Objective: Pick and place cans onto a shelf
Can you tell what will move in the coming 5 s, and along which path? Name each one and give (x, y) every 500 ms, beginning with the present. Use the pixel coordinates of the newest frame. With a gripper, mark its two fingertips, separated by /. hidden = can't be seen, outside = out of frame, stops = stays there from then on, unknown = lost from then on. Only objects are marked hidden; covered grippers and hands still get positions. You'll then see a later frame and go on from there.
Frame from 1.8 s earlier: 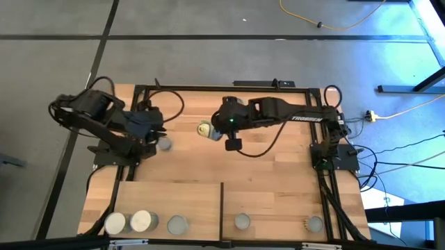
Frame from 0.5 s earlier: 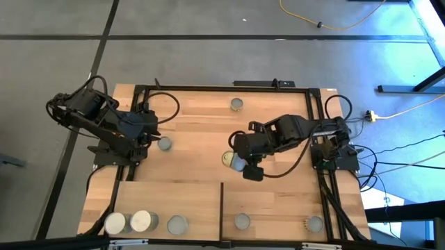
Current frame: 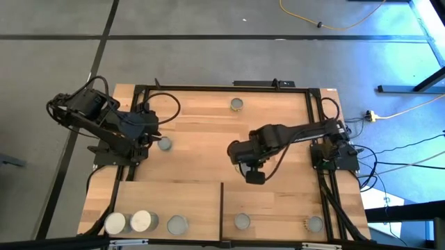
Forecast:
green-labelled can: (243, 167) hidden hidden hidden hidden (253, 183) stops
robot's left gripper: (161, 136)/(161, 140) (161, 136)/(161, 140) (162, 136)/(162, 140) (162, 136)/(162, 140) (162, 136)/(162, 140) (162, 136)/(162, 140) (162, 136)/(162, 140) (166, 132)/(166, 135) (212, 147)/(212, 151) (252, 188)/(251, 191) (252, 181)/(252, 184)
robot's right gripper: (251, 163)/(251, 162) (261, 167)/(261, 167) (259, 178)/(259, 178) (258, 175)/(258, 174) (257, 176)/(256, 175) (254, 177)/(254, 174) (249, 174)/(248, 171) (248, 166)/(247, 163) (274, 161)/(272, 158) (289, 157)/(286, 153) (288, 156)/(286, 153)

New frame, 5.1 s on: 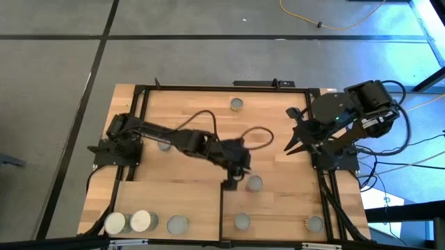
green-labelled can: (254, 183) (254, 183) (254, 183) (252, 181) (245, 171) (237, 162) (236, 162) (232, 160) (228, 157) stops
robot's left gripper: (250, 171)/(249, 174) (232, 153)/(232, 156) (224, 145)/(223, 148) (222, 144)/(222, 148) (222, 145)/(222, 148) (222, 145)/(222, 148) (222, 148)/(221, 152) (221, 148)/(220, 152) (208, 143)/(209, 146) (202, 146)/(201, 149) (215, 145)/(214, 148)
robot's right gripper: (286, 155)/(284, 152) (278, 166)/(277, 163) (275, 182)/(273, 180) (264, 197)/(263, 195) (251, 177)/(250, 174) (252, 177)/(251, 174) (243, 170)/(243, 167) (233, 165)/(233, 163) (228, 161)/(228, 158) (233, 156)/(233, 152) (259, 145)/(258, 141)

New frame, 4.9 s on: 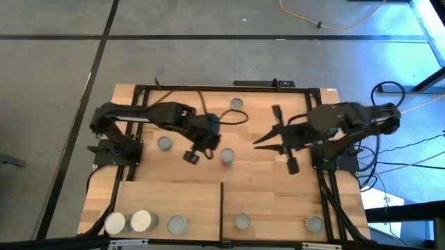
green-labelled can: (227, 157) (227, 157) hidden hidden hidden hidden hidden hidden hidden hidden (197, 192)
robot's left gripper: (213, 145)/(211, 148) (222, 154)/(220, 156) (221, 157)/(219, 159) (223, 157)/(221, 159) (225, 158)/(223, 160) (228, 158)/(226, 160) (227, 156)/(227, 157) (224, 146)/(224, 146) (213, 141)/(213, 141) (204, 166)/(204, 166) (191, 197)/(191, 197)
robot's right gripper: (254, 148)/(253, 144) (274, 139)/(273, 135) stops

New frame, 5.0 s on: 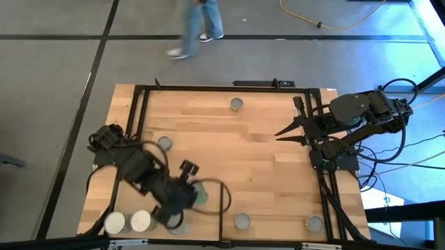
green-labelled can: (197, 192) (207, 216) (205, 222) (202, 223) (203, 223) (203, 223) (203, 222) (203, 220) (203, 218) (203, 220) (204, 222)
robot's left gripper: (191, 197)/(191, 197) (199, 223)/(199, 223) (199, 228)/(199, 228) (196, 229)/(196, 229) (197, 225)/(197, 225) (198, 225)/(198, 225) (200, 225)/(198, 227) (199, 215)/(199, 216) (199, 195)/(199, 195) (199, 202)/(199, 202) (200, 207)/(200, 207)

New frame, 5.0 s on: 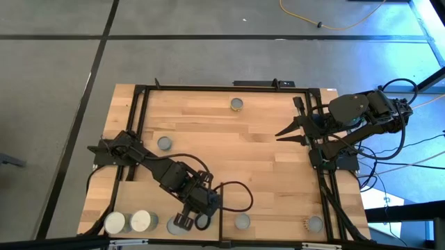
robot's left gripper: (200, 207)/(200, 207) (201, 212)/(201, 212) (206, 203)/(206, 203) (195, 171)/(195, 171) (178, 164)/(178, 164) (171, 160)/(171, 160) (170, 156)/(170, 156) stops
robot's right gripper: (276, 140)/(275, 137) (276, 140)/(275, 137) (276, 140)/(275, 137) (278, 141)/(277, 137) (280, 146)/(279, 144) (288, 177)/(288, 177) (292, 186)/(292, 185) (307, 200)/(307, 200) (307, 200)/(307, 197) (312, 212)/(311, 207) (315, 215)/(314, 211)

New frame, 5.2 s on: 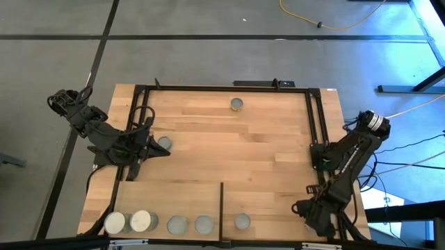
orange-labelled can: (313, 224) (313, 225) (312, 226) (310, 225) (305, 220) (299, 216) (288, 206) (265, 182) (241, 158) (224, 148) (222, 150)
robot's left gripper: (171, 154)/(171, 154) (171, 154)/(171, 154) (171, 154)/(171, 154) (172, 155)/(172, 155) (173, 156)/(173, 156) (172, 158)/(172, 158) (172, 159)/(172, 159) (170, 164)/(170, 164) (169, 164)/(169, 164) (169, 162)/(169, 162) (171, 159)/(171, 159)
robot's right gripper: (316, 219)/(315, 215) (314, 220)/(313, 216) (312, 222)/(311, 218) (312, 221)/(311, 218) (311, 217)/(310, 214) (301, 211)/(300, 211) (294, 205)/(294, 205) (272, 177)/(272, 177) (244, 146)/(244, 145) (225, 141)/(225, 140) (225, 147)/(225, 146)

